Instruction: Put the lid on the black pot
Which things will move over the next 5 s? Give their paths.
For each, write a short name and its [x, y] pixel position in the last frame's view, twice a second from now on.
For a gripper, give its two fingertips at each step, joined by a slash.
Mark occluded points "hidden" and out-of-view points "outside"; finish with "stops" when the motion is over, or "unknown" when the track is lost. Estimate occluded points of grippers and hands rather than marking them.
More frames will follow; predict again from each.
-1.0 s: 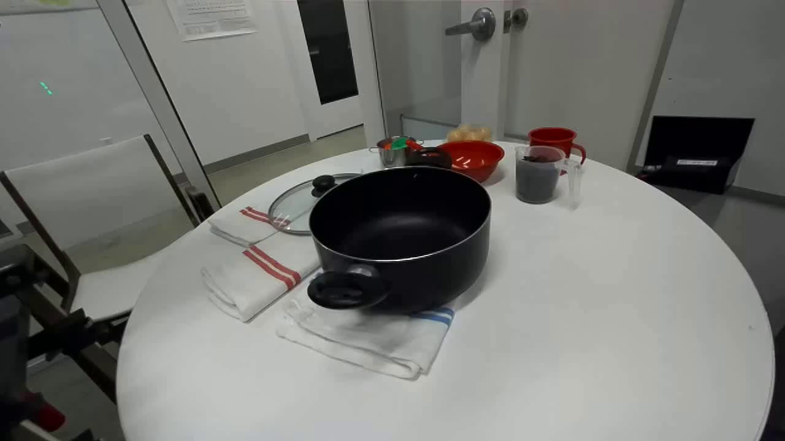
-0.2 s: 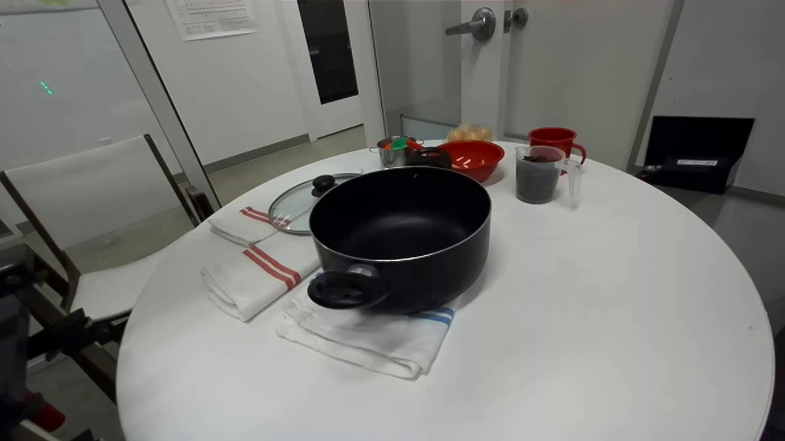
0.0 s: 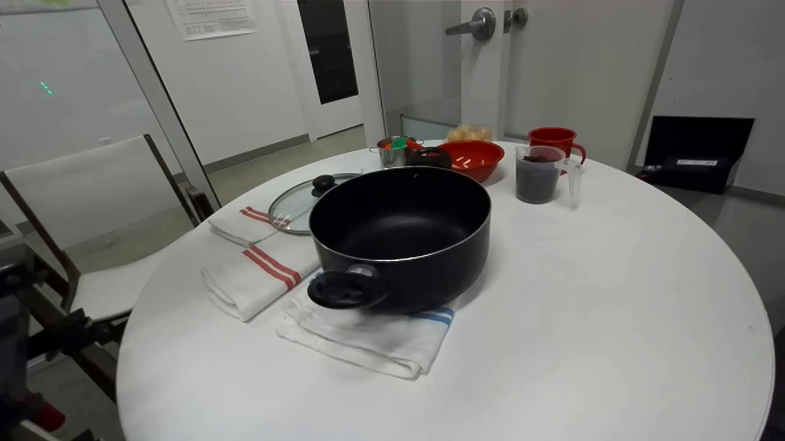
gripper: outside [150, 57]/[107, 73] [252, 107]/[199, 114] [299, 143]/[250, 151] [325, 158]/[282, 167] [345, 165]/[304, 173] [350, 172]/[310, 178] [347, 174]/[307, 177] [345, 181]/[305, 183] [337, 188]/[314, 188] [337, 185]/[315, 186]

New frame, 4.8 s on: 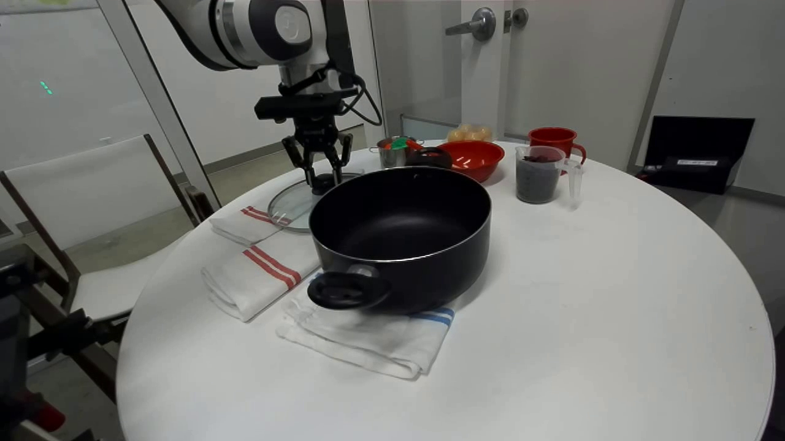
glass lid with black knob: [324, 201] [326, 186] [319, 153] [340, 146] [361, 142] [384, 162] [406, 181] [401, 193] [395, 198] [396, 203] [395, 207]
gripper: [337, 186]/[315, 187] [338, 170]/[316, 172] [327, 135]/[304, 138] [331, 111]/[307, 116] [371, 119]/[346, 123] [408, 136]/[380, 139] [414, 155]/[387, 153] [409, 167]/[384, 162] [403, 175]/[379, 167] [405, 179]/[381, 171] [404, 183]/[380, 175]

